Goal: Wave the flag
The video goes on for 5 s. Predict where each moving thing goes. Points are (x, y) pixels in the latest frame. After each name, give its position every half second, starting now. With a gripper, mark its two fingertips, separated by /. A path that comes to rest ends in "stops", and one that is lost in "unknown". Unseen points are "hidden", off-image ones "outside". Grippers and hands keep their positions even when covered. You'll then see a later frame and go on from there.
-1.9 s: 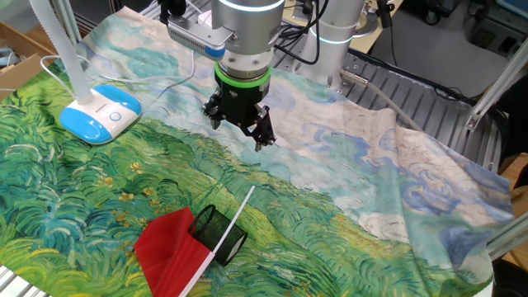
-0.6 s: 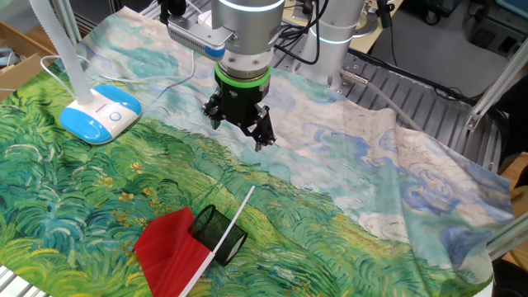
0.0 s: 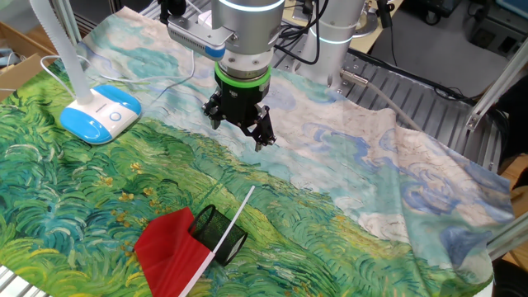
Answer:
gripper: (259, 148)/(218, 128) (259, 148)/(218, 128) (257, 150)/(219, 128) (245, 148)/(229, 136) (237, 144)/(237, 143) (236, 155)/(236, 155) (237, 175)/(237, 175) (243, 187)/(240, 183) (253, 197)/(244, 183) (257, 199)/(250, 190) (259, 202)/(248, 188)

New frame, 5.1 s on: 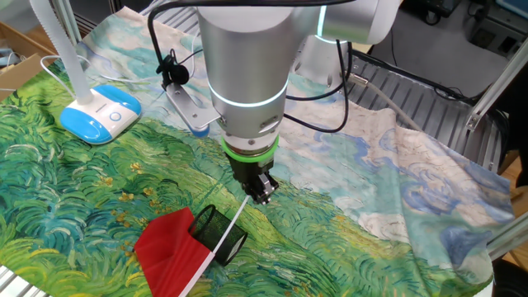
red flag with white pole: (179, 252) (168, 241) (165, 236) (161, 232) (155, 226) (148, 222) (130, 217) (117, 210) (107, 205) (99, 203) (100, 200)
gripper: (259, 202)/(248, 188) (255, 196)/(253, 195) (257, 188)/(256, 187) (262, 167)/(261, 166) (247, 164)/(246, 163) (216, 157)/(215, 156) (200, 150)/(199, 149) (190, 136)/(188, 135) (178, 128)/(177, 127) (174, 125)/(173, 124) (179, 120)/(178, 119)

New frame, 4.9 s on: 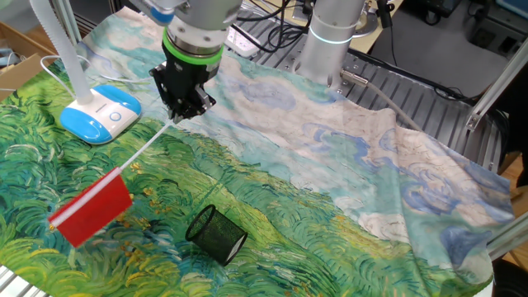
red flag with white pole: (99, 201) (105, 196) (106, 196) (109, 194) (117, 191) (131, 190) (140, 190) (141, 189) (121, 191) (103, 193) (97, 191)
gripper: (177, 120)/(175, 119) (186, 117)/(185, 116) (186, 118)/(185, 117) (189, 118)/(188, 118) (201, 121)/(200, 120) (222, 133)/(222, 132) (234, 139)/(234, 138) (223, 134)/(223, 133) (200, 123)/(199, 122) (179, 112)/(178, 111) (166, 106)/(165, 105)

